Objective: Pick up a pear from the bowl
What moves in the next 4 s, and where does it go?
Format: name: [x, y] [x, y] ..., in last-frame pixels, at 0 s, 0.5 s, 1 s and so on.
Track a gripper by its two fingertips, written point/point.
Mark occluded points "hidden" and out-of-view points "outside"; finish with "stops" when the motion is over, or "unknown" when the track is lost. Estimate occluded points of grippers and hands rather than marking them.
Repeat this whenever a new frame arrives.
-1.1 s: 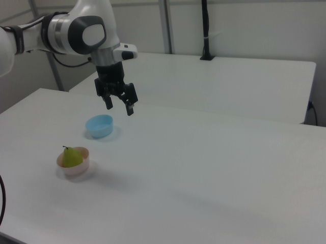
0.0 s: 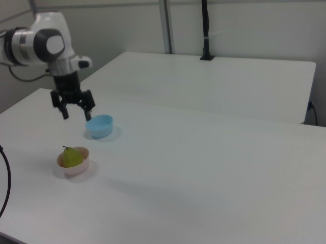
green pear: [72, 158] [72, 158] [72, 157] [70, 151] [68, 145] [99, 133] [114, 136] [122, 145] [129, 154]
gripper: [89, 120]/[68, 119] [82, 144]/[61, 144] [83, 159]/[62, 160] [81, 161]/[65, 162] [80, 152]/[64, 153] [108, 133]/[92, 132] [137, 148]/[121, 145] [141, 160]/[122, 158] [141, 141]/[121, 138]

